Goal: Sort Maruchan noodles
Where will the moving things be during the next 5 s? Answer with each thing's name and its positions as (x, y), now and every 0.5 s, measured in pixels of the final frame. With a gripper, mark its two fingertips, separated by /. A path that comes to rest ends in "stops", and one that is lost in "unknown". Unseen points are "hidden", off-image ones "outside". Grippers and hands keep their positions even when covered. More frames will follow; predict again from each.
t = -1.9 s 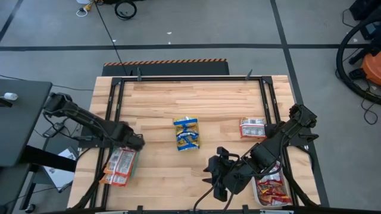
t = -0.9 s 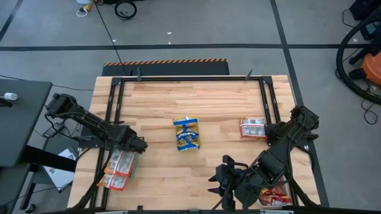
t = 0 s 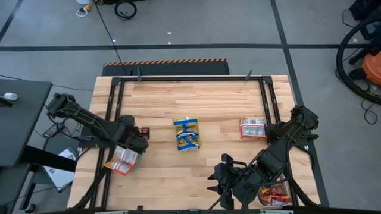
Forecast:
green plastic container: (127, 155) (128, 156) (128, 159) (125, 165) stops
orange noodle packet: (120, 165) (118, 167) (116, 169) (111, 172) hidden hidden hidden hidden hidden hidden hidden
orange noodle packet: (126, 155) (127, 157) (128, 159) (126, 164) (125, 165) (125, 166) (125, 166) (125, 165) (125, 164) stops
orange noodle packet: (135, 140) (137, 142) (139, 144) (138, 148) (139, 158) (140, 167) stops
robot's left gripper: (135, 130)/(135, 130) (139, 132)/(139, 132) (135, 138)/(135, 138) (135, 145)/(135, 145) (143, 145)/(143, 145) (140, 167)/(140, 167) (134, 166)/(135, 169) (106, 170)/(111, 175) (112, 177)/(121, 181) (114, 172)/(122, 174) (108, 173)/(109, 174)

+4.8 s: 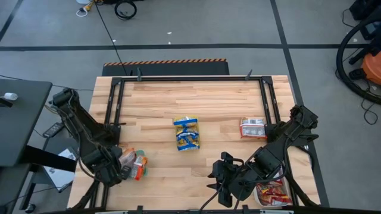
orange noodle packet: (124, 161) (120, 166) (119, 167) (120, 166) (120, 166) (119, 166) (119, 167) (120, 168) stops
robot's left gripper: (115, 172)/(116, 172) (100, 176)/(101, 176) (113, 169)/(117, 171) (116, 173)/(121, 176) (107, 176)/(114, 180) (112, 180)/(119, 184) (109, 186)/(110, 187) (115, 183)/(117, 184) (104, 180)/(109, 185) (125, 158)/(126, 162) (138, 144)/(134, 151)
robot's right gripper: (208, 186)/(209, 177) (207, 186)/(208, 177) (206, 186)/(207, 177) (205, 168)/(206, 159) (212, 170)/(213, 157) (218, 177)/(218, 164) (220, 179)/(221, 166) (219, 178)/(221, 166) (229, 152)/(232, 141) (248, 134)/(249, 126) (246, 130)/(247, 127)

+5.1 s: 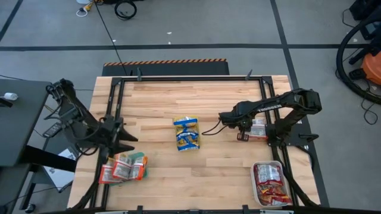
orange noodle packet: (254, 128) (253, 128) (252, 128) (251, 126) (241, 122) (221, 119) (218, 122) (214, 124) (202, 132) (158, 159) (141, 165)
robot's left gripper: (138, 141)/(135, 149) (142, 109)/(144, 118) (153, 107)/(155, 116) (157, 114)/(159, 123) (159, 109)/(161, 118) (186, 107)/(188, 121) (208, 116)/(204, 129) (211, 116)/(207, 128) (200, 118)/(198, 125) (146, 153)/(150, 159) (115, 172)/(122, 174)
robot's right gripper: (247, 129)/(247, 127) (238, 123)/(238, 122) (247, 126)/(250, 121) (245, 126)/(253, 122) (241, 120)/(241, 120) (219, 116)/(220, 116) (211, 123)/(211, 123) (211, 125)/(211, 125) (217, 115)/(217, 112) (235, 93)/(237, 90) (232, 98)/(233, 94)

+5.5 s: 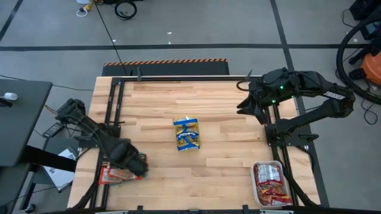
green plastic container: (126, 168) (126, 168) (126, 171) (123, 173) (119, 176) (119, 179) stops
orange noodle packet: (109, 172) (110, 172) hidden hidden (118, 156) (118, 159) stops
orange noodle packet: (138, 168) (138, 168) (134, 177) (132, 184) hidden (115, 193) stops
orange noodle packet: (131, 166) (129, 168) (129, 174) (129, 178) hidden (115, 183) stops
robot's left gripper: (119, 165)/(127, 165) (126, 166)/(133, 165) (137, 171)/(142, 176) (122, 164)/(121, 171) (114, 176)/(112, 184) (109, 180)/(106, 194) (121, 181)/(121, 192) (174, 132)/(174, 132) (173, 108)/(173, 108) (164, 93)/(165, 94) (155, 107)/(155, 108)
robot's right gripper: (236, 113)/(236, 108) (241, 124)/(241, 119) (244, 130)/(244, 125) (245, 130)/(244, 125) (240, 119)/(241, 114) (238, 111)/(239, 103) (229, 116)/(228, 113) (246, 113)/(246, 112) (248, 109)/(248, 108) (239, 124)/(239, 123) (237, 120)/(237, 119)

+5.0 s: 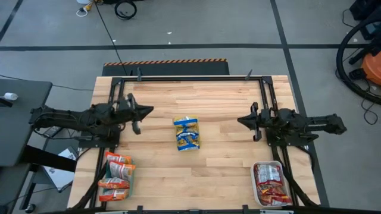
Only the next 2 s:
robot's left gripper: (155, 107)/(155, 108) (144, 112)/(144, 113) (149, 122)/(149, 122) stops

